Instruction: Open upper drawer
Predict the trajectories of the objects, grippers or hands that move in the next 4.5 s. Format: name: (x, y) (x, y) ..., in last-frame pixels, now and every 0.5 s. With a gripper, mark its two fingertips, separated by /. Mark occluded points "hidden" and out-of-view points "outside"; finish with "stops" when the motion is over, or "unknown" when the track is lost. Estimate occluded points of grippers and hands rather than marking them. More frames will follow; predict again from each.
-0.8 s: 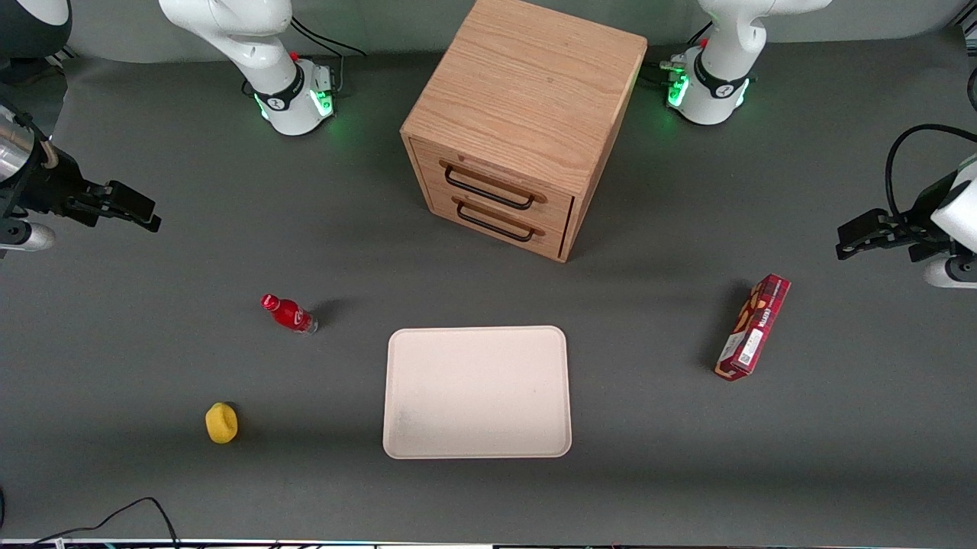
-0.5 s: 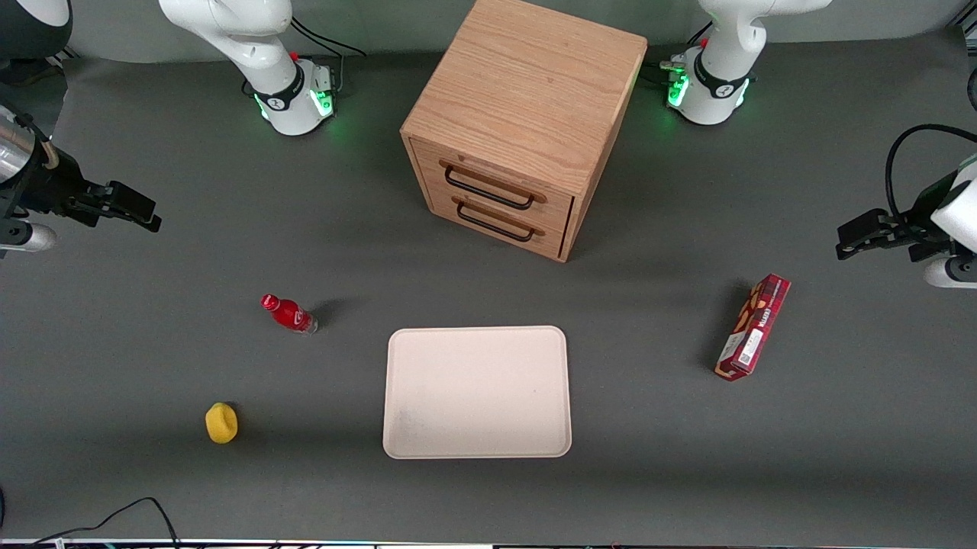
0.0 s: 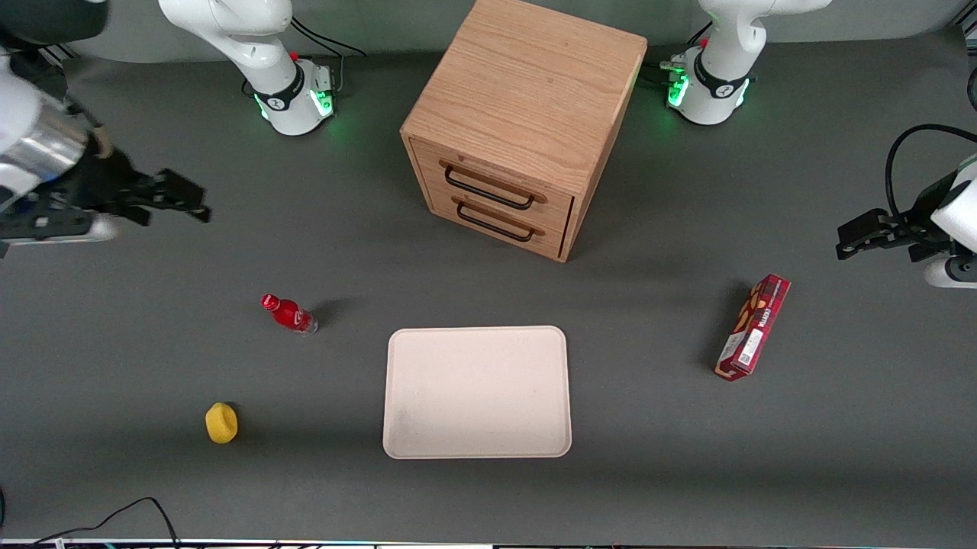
upper wooden drawer with black handle: (524, 116) (524, 116) (524, 116) (524, 116) (524, 116) (516, 129) (499, 164) (483, 196) (471, 221) (463, 236)
gripper: (158, 221)/(213, 217) (356, 221)/(403, 186) (448, 235)/(476, 189) (468, 230)/(488, 184) (465, 232)/(483, 188) (467, 242)/(483, 197) (429, 288)/(450, 244) (396, 324)/(423, 281) (379, 346)/(409, 304) (371, 357)/(402, 315)

